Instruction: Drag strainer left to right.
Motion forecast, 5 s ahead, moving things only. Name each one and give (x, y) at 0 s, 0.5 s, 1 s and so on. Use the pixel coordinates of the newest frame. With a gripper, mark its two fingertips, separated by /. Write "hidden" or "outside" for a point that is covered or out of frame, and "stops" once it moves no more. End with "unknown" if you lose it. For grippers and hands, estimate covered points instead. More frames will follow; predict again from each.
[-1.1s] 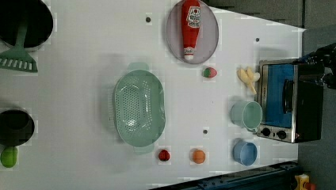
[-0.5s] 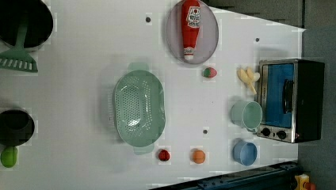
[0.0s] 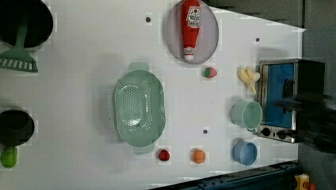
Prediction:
green oval strainer: (139, 108) (139, 108) (140, 108) (142, 107) (144, 106) (147, 106) (150, 106) (164, 106) (179, 101) (194, 101) (205, 101)
black robot gripper: (275, 104)/(285, 134) (175, 109)/(190, 137) (153, 105)/(165, 133) (150, 98)/(158, 124) (147, 90)/(151, 115) (150, 91)/(153, 115) (153, 93)/(157, 117) (168, 92)/(171, 116) (184, 85)/(186, 108) (197, 85)/(199, 107) (207, 86)/(210, 107)

